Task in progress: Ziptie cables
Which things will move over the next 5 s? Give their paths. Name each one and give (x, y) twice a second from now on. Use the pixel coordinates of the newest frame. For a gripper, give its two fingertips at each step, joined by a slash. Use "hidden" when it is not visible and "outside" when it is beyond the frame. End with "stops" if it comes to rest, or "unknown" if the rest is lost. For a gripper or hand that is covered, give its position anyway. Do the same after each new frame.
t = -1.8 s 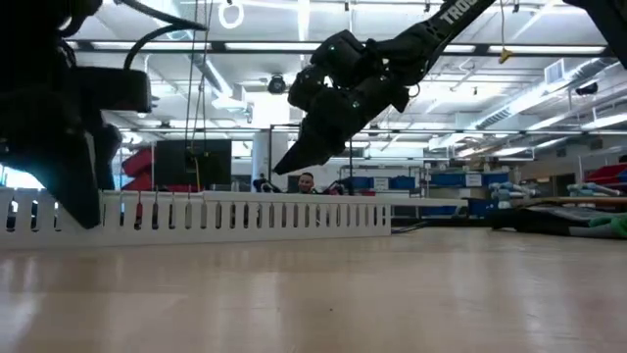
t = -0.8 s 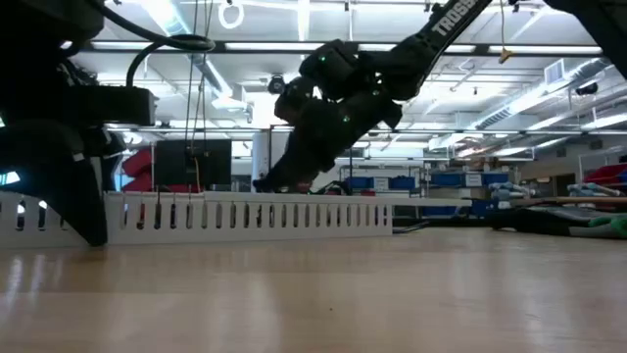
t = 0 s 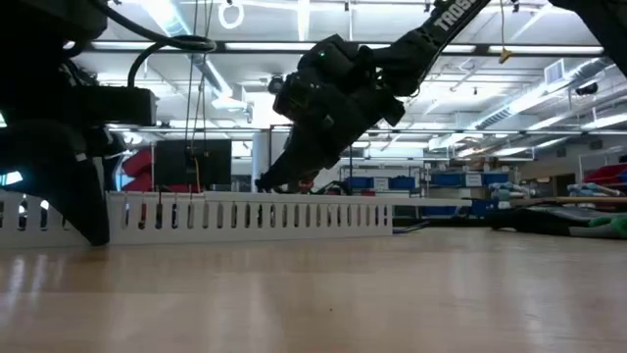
white slotted cable duct: (188, 218) (187, 218) (189, 218) (186, 218) (184, 218) (220, 218) (231, 218) (226, 214) (230, 213) (223, 216) (250, 222)
long white duct cover: (324, 199) (324, 199) (330, 199) (325, 199) (320, 199) (337, 200) (364, 200) (358, 198) (352, 198) (359, 200) (397, 186)
bundle of coloured cables: (217, 219) (216, 219) (218, 219) (214, 219) (213, 219) (237, 220) (250, 220) (242, 218) (244, 217) (243, 218) (314, 228)
left gripper: (101, 245)/(107, 233) (102, 245)/(108, 233) (119, 245)/(122, 233) (119, 245)/(122, 233) (124, 245)/(127, 233) (187, 236)/(180, 228) (176, 234)/(170, 227) (187, 225)/(174, 220) (200, 224)/(184, 219) (160, 236)/(166, 217) (136, 235)/(154, 202)
right gripper: (256, 183)/(263, 188) (235, 193)/(244, 197) (248, 165)/(254, 169) (244, 184)/(251, 188) (233, 192)/(241, 196) (226, 160)/(234, 164) (313, 155)/(319, 157) (363, 208)/(363, 205) (361, 216)/(359, 211) (342, 111)/(382, 108) (373, 94)/(405, 90)

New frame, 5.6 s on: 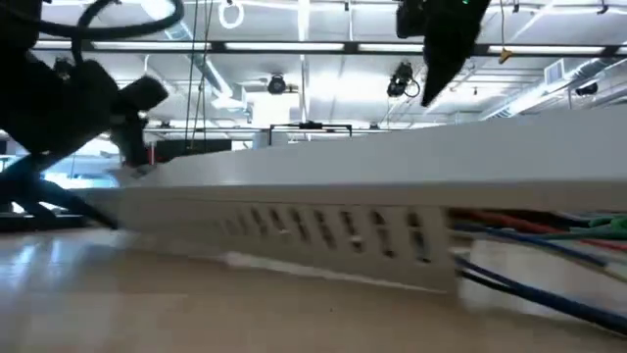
white slotted cable duct: (294, 230) (287, 215) (280, 199) (274, 189) (274, 201) (284, 215) (315, 222) (313, 222) stops
long white duct cover: (451, 165) (447, 171) (444, 177) (442, 183) (445, 190) (449, 194) (470, 194) (470, 194) (467, 194) (466, 194) (458, 193)
bundle of coloured cables: (421, 242) (390, 225) (358, 208) (332, 196) (328, 207) (333, 216) (353, 222) stops
left gripper: (116, 227)/(143, 180) (116, 209)/(142, 176) (117, 190)/(141, 171) (121, 180)/(143, 172) (136, 205)/(157, 195) (146, 229)/(173, 214) (156, 220)/(187, 207) (167, 222)/(194, 209) (188, 238)/(207, 222) (191, 237)/(208, 221) (196, 236)/(210, 221)
right gripper: (424, 106)/(428, 102) (415, 100)/(429, 102) (407, 93)/(430, 101) (387, 97)/(421, 111) (324, 140)/(373, 160) (290, 159)/(348, 166) (308, 183)/(362, 177) (305, 183)/(364, 178) (306, 179)/(367, 178) (311, 167)/(365, 173) (269, 180)/(338, 193)

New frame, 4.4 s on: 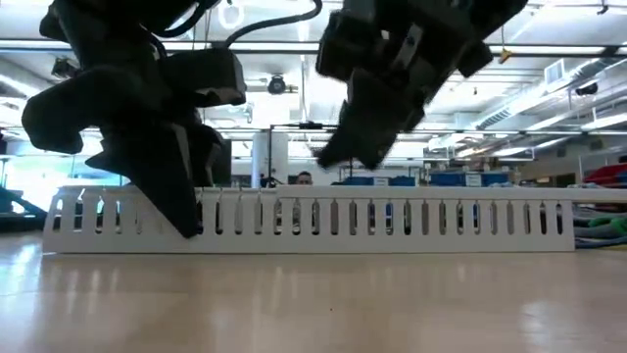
white slotted cable duct: (308, 221) (308, 221) (306, 221) (294, 218) (287, 218) (282, 218) (277, 219) (276, 220) (279, 220) (265, 220) (255, 220)
long white duct cover: (467, 194) (460, 193) (456, 193) (452, 193) (443, 193) (434, 194) (425, 194) (425, 195) (424, 195) (401, 196) (387, 196)
bundle of coloured cables: (348, 222) (349, 222) (347, 222) (337, 219) (332, 219) (328, 219) (324, 220) (324, 220) (325, 220) (312, 220) (302, 220)
left gripper: (190, 237)/(208, 222) (195, 236)/(209, 221) (191, 236)/(206, 221) (196, 235)/(202, 220) (195, 235)/(200, 220) (192, 235)/(198, 220) (190, 235)/(195, 221) (183, 237)/(196, 221) (200, 230)/(208, 216) stops
right gripper: (319, 164)/(370, 169) (278, 178)/(343, 189) (308, 183)/(361, 187) (286, 179)/(347, 182) (281, 180)/(342, 183) (285, 181)/(341, 184) (288, 183)/(341, 186) (286, 183)/(341, 187) (283, 184)/(340, 187) (279, 186)/(339, 187) (284, 178)/(342, 177)

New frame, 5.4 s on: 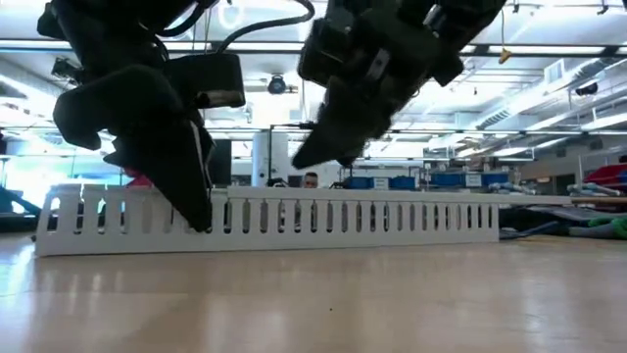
white slotted cable duct: (255, 220) (252, 220) (263, 219) (266, 219) (270, 219) (274, 219) (278, 218) stops
bundle of coloured cables: (302, 220) (300, 220) (309, 219) (312, 219) (314, 219) (317, 220) (321, 219) stops
left gripper: (204, 231)/(204, 219) (198, 232)/(200, 220) (207, 230)/(208, 218) (197, 231)/(199, 219) (188, 232)/(191, 220) (178, 233)/(182, 221) stops
right gripper: (293, 165)/(346, 166) (263, 183)/(325, 188) (264, 169)/(323, 179) (270, 167)/(331, 176) (277, 166)/(338, 172) (283, 165)/(346, 168) (280, 159)/(341, 162) (276, 153)/(337, 156) (274, 161)/(335, 162) (273, 172)/(335, 171) (272, 183)/(334, 181)

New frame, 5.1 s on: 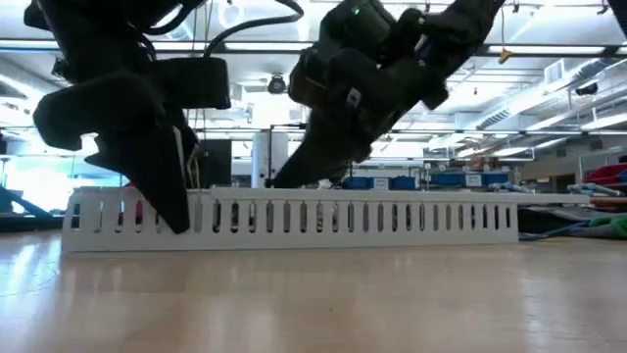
white slotted cable duct: (280, 219) (284, 218) (287, 217) (264, 219) (264, 219) (254, 219) (265, 218) (256, 218) stops
long white duct cover: (390, 196) (388, 196) (387, 195) (369, 196) (369, 196) (361, 196) (366, 195) (360, 196) (362, 195) (352, 195) (345, 195)
bundle of coloured cables: (323, 220) (326, 219) (328, 218) (310, 220) stops
left gripper: (181, 233)/(185, 221) (187, 232)/(190, 220) (191, 230)/(194, 219) (186, 242)/(191, 227) (183, 241)/(190, 227) (172, 241)/(181, 227) (186, 239)/(191, 226) (174, 241)/(183, 226) (171, 239)/(185, 225) (134, 223)/(156, 210) (97, 225)/(124, 211)
right gripper: (271, 185)/(334, 182) (281, 176)/(339, 175) (288, 174)/(344, 172) (245, 184)/(315, 189) (263, 184)/(325, 185) (269, 186)/(333, 183) (259, 180)/(320, 184) (256, 183)/(319, 188) (239, 182)/(310, 191) (236, 182)/(309, 191) (232, 182)/(310, 191)

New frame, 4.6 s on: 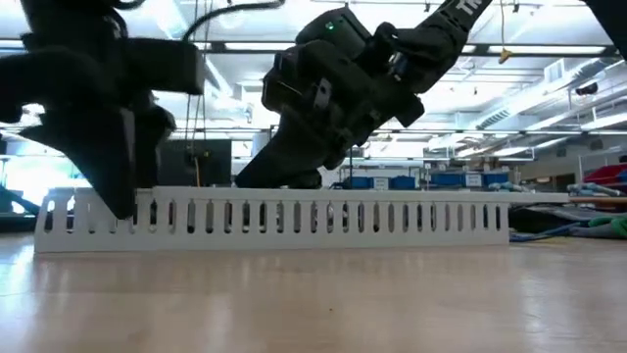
long white duct cover: (349, 195) (344, 195) (343, 195) (344, 195) (342, 195) (339, 195) (331, 195) (327, 194) (324, 194) stops
left gripper: (124, 219)/(148, 207) (100, 225)/(126, 211) (111, 226)/(131, 213) (115, 226)/(133, 213) (117, 226)/(135, 213) (119, 226)/(137, 213) (118, 225)/(135, 212) (120, 225)/(137, 212) (113, 226)/(132, 213) (98, 229)/(121, 214) (69, 235)/(99, 218)
right gripper: (236, 182)/(310, 191) (232, 182)/(310, 191) (233, 183)/(311, 191) (246, 185)/(317, 189) (252, 185)/(319, 188) (251, 184)/(317, 187) (238, 181)/(305, 191) (239, 179)/(303, 187) (239, 185)/(308, 189) (217, 185)/(291, 194) (217, 185)/(290, 194)

